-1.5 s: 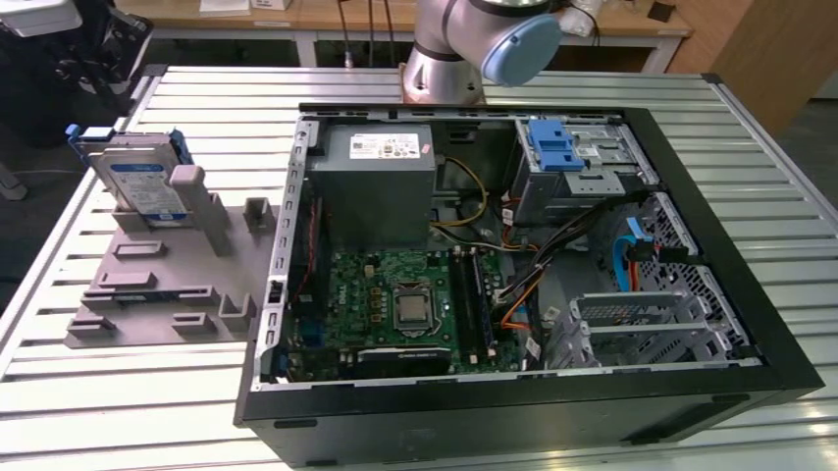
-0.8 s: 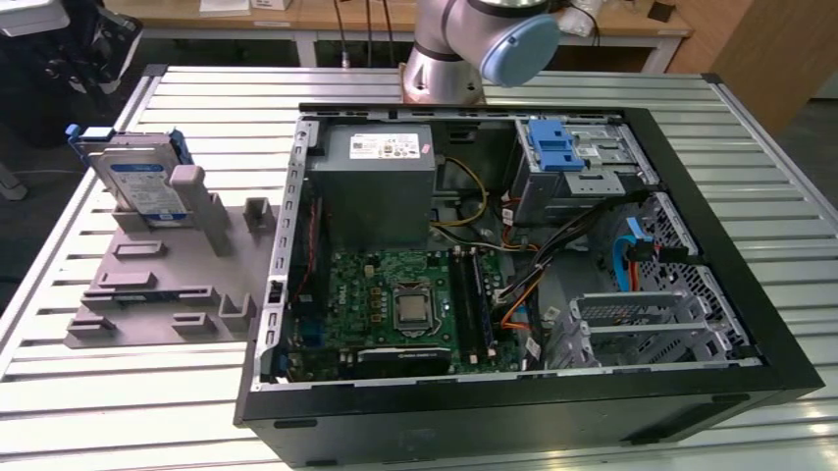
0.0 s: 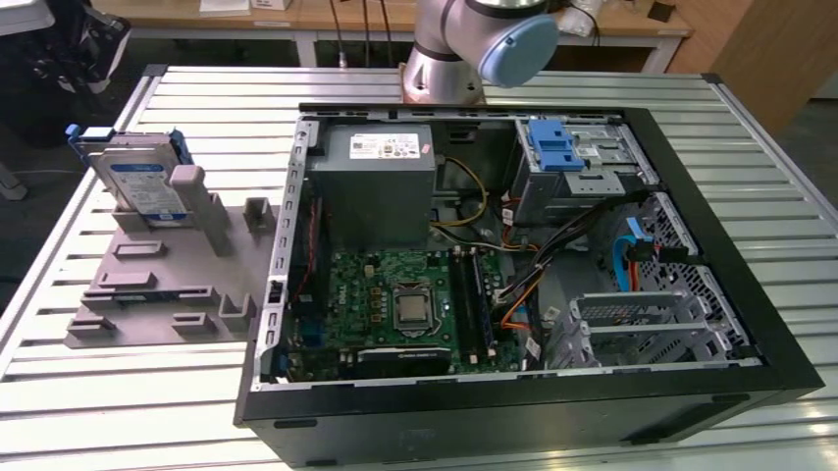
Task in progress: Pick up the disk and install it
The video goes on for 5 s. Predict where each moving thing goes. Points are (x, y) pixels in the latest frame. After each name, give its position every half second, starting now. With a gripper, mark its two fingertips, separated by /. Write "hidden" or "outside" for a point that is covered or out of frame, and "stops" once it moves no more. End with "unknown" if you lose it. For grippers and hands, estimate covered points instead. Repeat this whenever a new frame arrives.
gripper: (108, 113)/(108, 113) (100, 112)/(100, 112) (93, 112)/(93, 112) (88, 112)/(87, 112) stops

